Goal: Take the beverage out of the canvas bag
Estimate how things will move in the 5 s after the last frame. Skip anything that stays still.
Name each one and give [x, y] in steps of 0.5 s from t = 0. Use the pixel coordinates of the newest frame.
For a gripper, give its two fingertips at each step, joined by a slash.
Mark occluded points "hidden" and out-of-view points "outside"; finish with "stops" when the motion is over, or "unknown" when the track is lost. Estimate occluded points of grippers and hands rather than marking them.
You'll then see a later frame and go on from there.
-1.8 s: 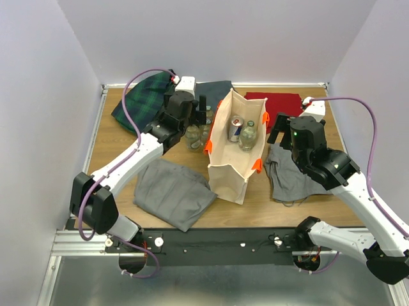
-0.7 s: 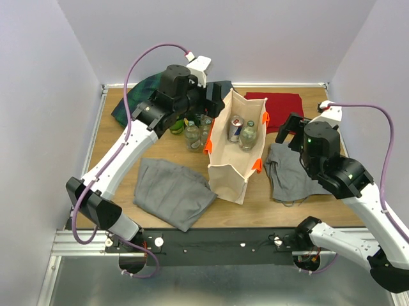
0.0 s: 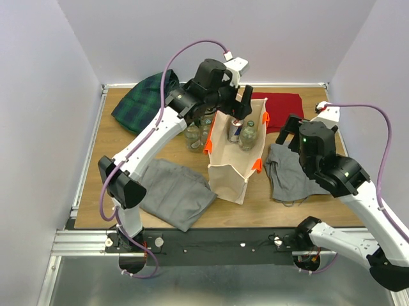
robot's left gripper: [231, 100]/[250, 110] [235, 111]/[253, 121] [236, 114]/[254, 125] [235, 118]/[253, 128] [242, 121]/[259, 131] [244, 119]/[259, 127] [244, 120]/[260, 128] [245, 120]/[260, 127] [244, 121]/[257, 127] stops
robot's right gripper: [283, 128]/[309, 134] [285, 130]/[311, 137] [286, 125]/[308, 130] [285, 122]/[305, 127] [288, 123]/[308, 129] [288, 124]/[309, 130] [289, 127]/[310, 133] [288, 130]/[309, 136] stops

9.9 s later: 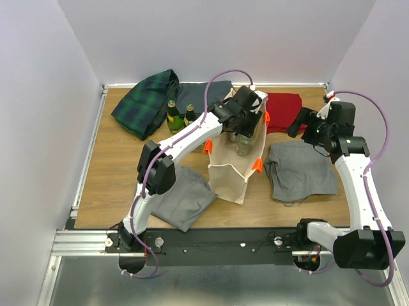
robot's left gripper: [244, 130]/[252, 134] [244, 130]/[253, 135] [243, 132]/[252, 136] [243, 131]/[253, 136] [244, 130]/[254, 135] [245, 130]/[253, 134] [245, 131]/[253, 134] [246, 130]/[251, 133] [245, 131]/[251, 134] [240, 136]/[245, 139] [239, 132]/[245, 135]

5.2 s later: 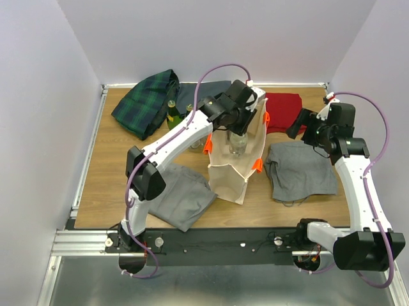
clear glass bottle: [239, 140] [239, 136] [237, 132] [236, 128] [235, 126] [233, 125] [230, 122] [228, 120] [224, 118] [212, 113] [190, 108]
robot's left gripper: [240, 128]/[245, 132] [240, 123]/[245, 127] [239, 119]/[244, 123] [236, 113]/[242, 117] [234, 110]/[240, 114] [232, 108]/[239, 112] [229, 104]/[235, 108] [227, 103]/[234, 107] [225, 101]/[232, 105] [212, 94]/[219, 98] [187, 89]/[195, 91]

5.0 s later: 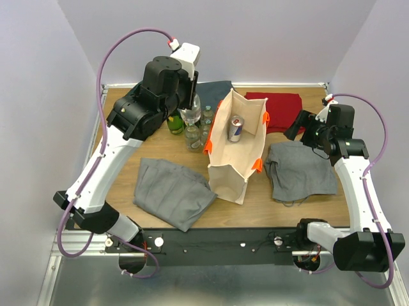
clear glass bottle: [190, 108] [171, 115] [166, 124] [169, 128] [172, 129] [174, 130] [175, 132] stops
robot's left gripper: [187, 89]/[195, 91] [167, 98]/[174, 100] [160, 110]/[168, 110] [163, 115]/[170, 115] [164, 115]/[171, 115] [166, 120]/[173, 120] [167, 118]/[174, 118] [168, 120]/[174, 120] stops

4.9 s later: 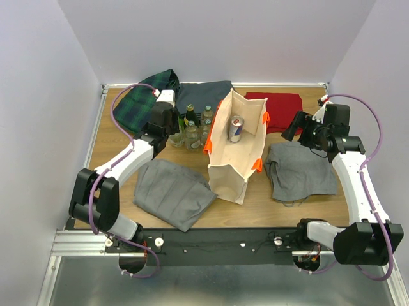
robot's left gripper: [170, 121]/[176, 121] [170, 121]/[176, 121] [168, 119]/[177, 119] [165, 116]/[178, 116] [162, 102]/[184, 103] [184, 90]/[205, 97] [223, 98]/[241, 112] [237, 107]/[253, 121] [232, 113]/[249, 126] [224, 113]/[241, 123] [229, 113]/[246, 123]

